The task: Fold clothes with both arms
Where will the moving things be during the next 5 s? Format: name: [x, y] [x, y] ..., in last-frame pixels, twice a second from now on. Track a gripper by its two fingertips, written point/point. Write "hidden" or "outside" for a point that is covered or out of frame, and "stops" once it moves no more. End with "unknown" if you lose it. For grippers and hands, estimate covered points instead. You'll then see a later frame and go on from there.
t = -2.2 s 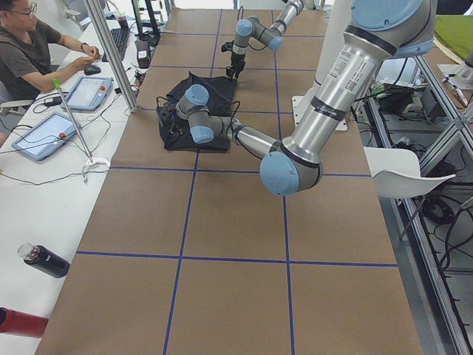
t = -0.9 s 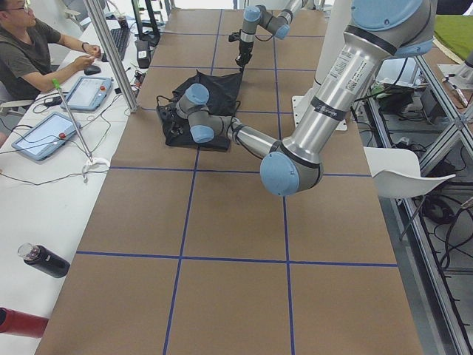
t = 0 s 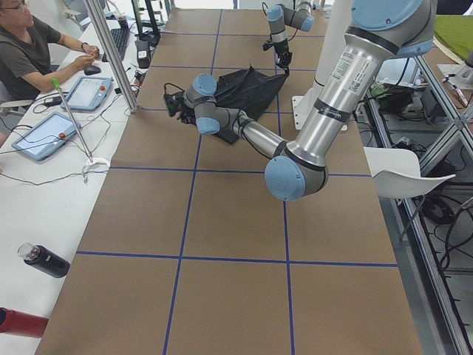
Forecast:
black garment: [234, 102] [247, 101] [247, 101] [247, 101] [247, 101] [247, 101] [247, 101] [245, 101] [242, 103] [238, 104] [232, 106]
robot's left gripper: [178, 119]/[176, 112] [185, 117]/[183, 110] [207, 122]/[204, 113] [227, 135]/[224, 126] [236, 139]/[232, 131] [237, 142]/[234, 135] [237, 142]/[234, 136] [236, 141]/[235, 138] [233, 136]/[233, 136] [205, 131]/[205, 131] [171, 125]/[171, 125]
robot's right gripper: [286, 73]/[286, 73] [301, 76]/[303, 74] [285, 72]/[293, 66] [262, 66]/[273, 61] [248, 66]/[259, 62] [246, 67]/[257, 64] [246, 68]/[257, 64] [245, 69]/[256, 65] [246, 69]/[256, 65] [245, 68]/[256, 64] [241, 66]/[252, 63]

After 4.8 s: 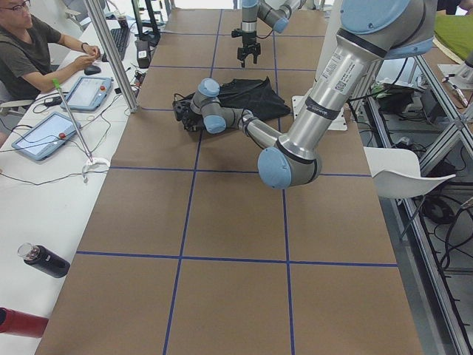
black garment: [236, 105] [227, 107] [218, 109] stops
robot's left gripper: [186, 128]/[186, 128] [160, 121]/[160, 120] [156, 124]/[156, 119] [168, 140]/[168, 123] [179, 152]/[179, 134] [185, 161]/[185, 143] stops
robot's right gripper: [244, 67]/[255, 64] [238, 66]/[250, 63] [236, 70]/[247, 68] [247, 81]/[254, 76] [260, 89]/[258, 83] [260, 94]/[256, 90] [261, 96]/[257, 92] [261, 95]/[259, 93] [261, 95]/[260, 93] [260, 93]/[260, 93] [261, 87]/[261, 87]

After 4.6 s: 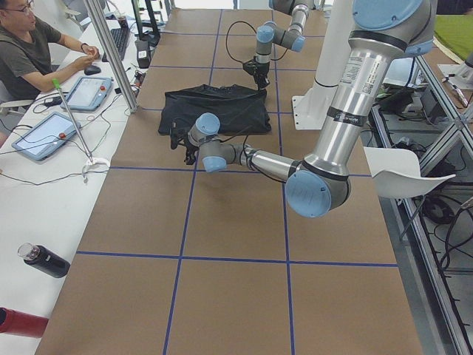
robot's right gripper: [260, 92]/[260, 92] [263, 87]/[263, 87] [266, 86]/[266, 86] [265, 86]/[261, 82] [266, 88]/[261, 82] [263, 91]/[260, 87] [263, 92]/[259, 88] [263, 94]/[259, 90] [263, 95]/[259, 91] [261, 93]/[261, 93] [259, 88]/[259, 88]

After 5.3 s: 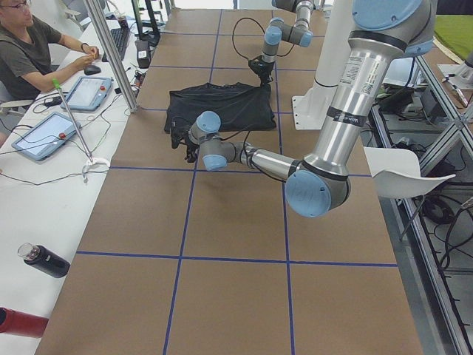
robot's right gripper: [262, 86]/[262, 86] [267, 85]/[267, 85] [270, 87]/[266, 83] [269, 88]/[268, 82] [266, 89]/[270, 84] [266, 89]/[272, 83] [265, 89]/[271, 84] [264, 90]/[270, 85] [262, 91]/[269, 86] [262, 91]/[268, 87] [264, 90]/[266, 89]

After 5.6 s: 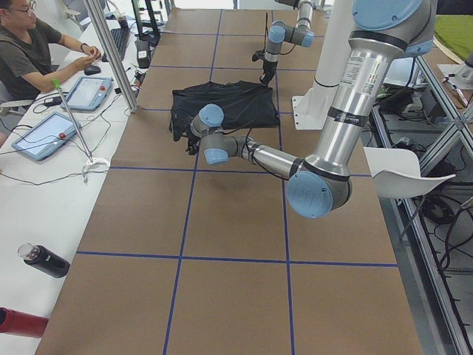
robot's left gripper: [187, 150]/[186, 131] [202, 134]/[196, 115] [234, 121]/[225, 104] [254, 118]/[244, 102] [267, 124]/[258, 111] [278, 126]/[270, 116] [279, 126]/[272, 117] [278, 125]/[273, 119] [276, 121]/[276, 121] [280, 111]/[279, 110] [285, 91]/[284, 91]
robot's right gripper: [265, 88]/[265, 88] [266, 87]/[266, 87] [266, 87]/[266, 87] [265, 86]/[266, 86] [265, 85]/[265, 85] [265, 86]/[265, 85] [265, 86]/[266, 85] [265, 86]/[266, 85] [265, 86]/[266, 85] [267, 83]/[267, 83] [270, 71]/[270, 71]

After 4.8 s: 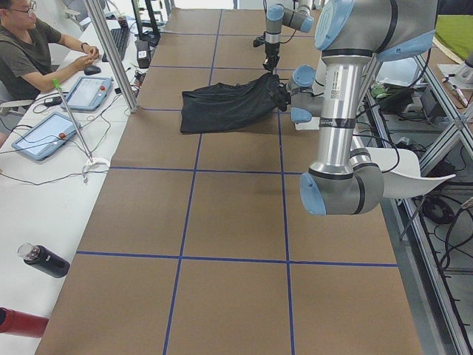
black garment: [228, 106] [225, 107] [222, 108] [217, 109] [214, 109] stops
robot's left gripper: [284, 101]/[283, 101] [273, 89]/[272, 88] [238, 93]/[238, 93] [213, 103]/[213, 103] [194, 113]/[194, 113] [174, 128]/[170, 120] [171, 126]/[165, 113] [178, 132]/[180, 118] [170, 170]/[182, 156] [180, 222]/[196, 203] [186, 232]/[200, 211]
robot's right gripper: [270, 77]/[270, 77] [258, 67]/[259, 67] [234, 70]/[234, 70] [217, 75]/[217, 74] [203, 81]/[204, 80] [184, 85]/[193, 81] [182, 77]/[193, 72] [192, 56]/[200, 51] [210, 32]/[214, 25] [227, 22]/[228, 15] [230, 20]/[230, 13]

